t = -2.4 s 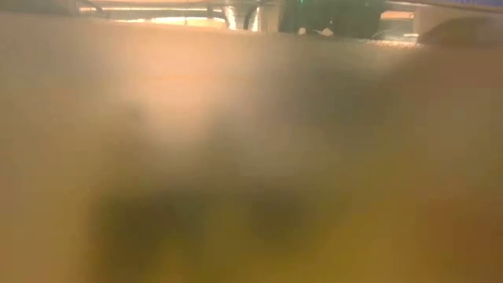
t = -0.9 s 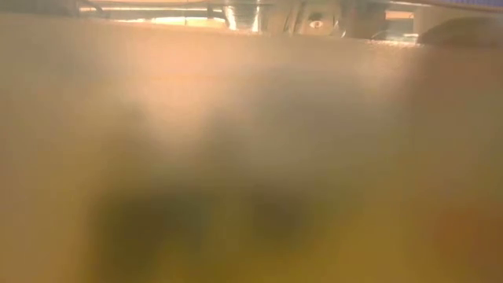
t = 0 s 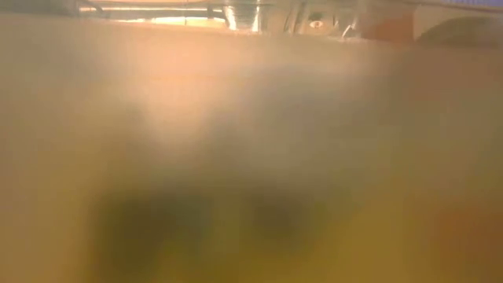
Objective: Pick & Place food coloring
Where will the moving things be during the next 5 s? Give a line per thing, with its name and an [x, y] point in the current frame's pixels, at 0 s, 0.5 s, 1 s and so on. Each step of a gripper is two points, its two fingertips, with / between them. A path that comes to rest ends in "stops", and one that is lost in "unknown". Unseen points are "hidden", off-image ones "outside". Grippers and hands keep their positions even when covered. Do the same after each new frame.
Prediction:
red-capped food coloring bottle: [391, 61] [380, 58] hidden hidden hidden hidden hidden [403, 67] stops
black robot gripper: [373, 63]/[409, 63] [370, 63]/[405, 63] [372, 67]/[407, 67] [373, 71]/[409, 71] [373, 71]/[409, 71] [358, 70]/[392, 70] [329, 68]/[362, 68] [305, 69]/[339, 69] [299, 80]/[339, 80] [310, 92]/[352, 92] [318, 94]/[358, 94]

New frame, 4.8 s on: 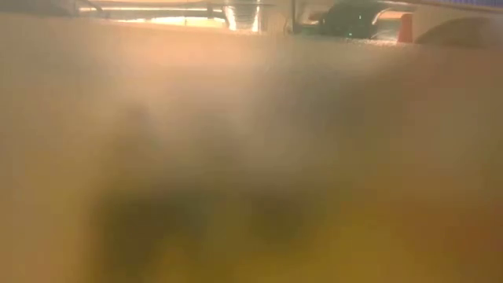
black robot gripper: [318, 94]/[358, 94] [318, 94]/[358, 94] [320, 94]/[359, 94] [331, 88]/[370, 88] [358, 75]/[393, 75] [335, 65]/[367, 65] [305, 60]/[336, 60] [319, 61]/[352, 61] [345, 62]/[380, 62] [351, 67]/[388, 67] [352, 71]/[391, 71]

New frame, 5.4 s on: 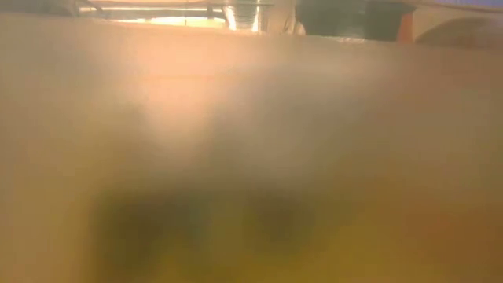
black robot gripper: [354, 75]/[393, 75] [350, 78]/[390, 78] [362, 60]/[395, 60] outside outside outside outside outside outside outside outside

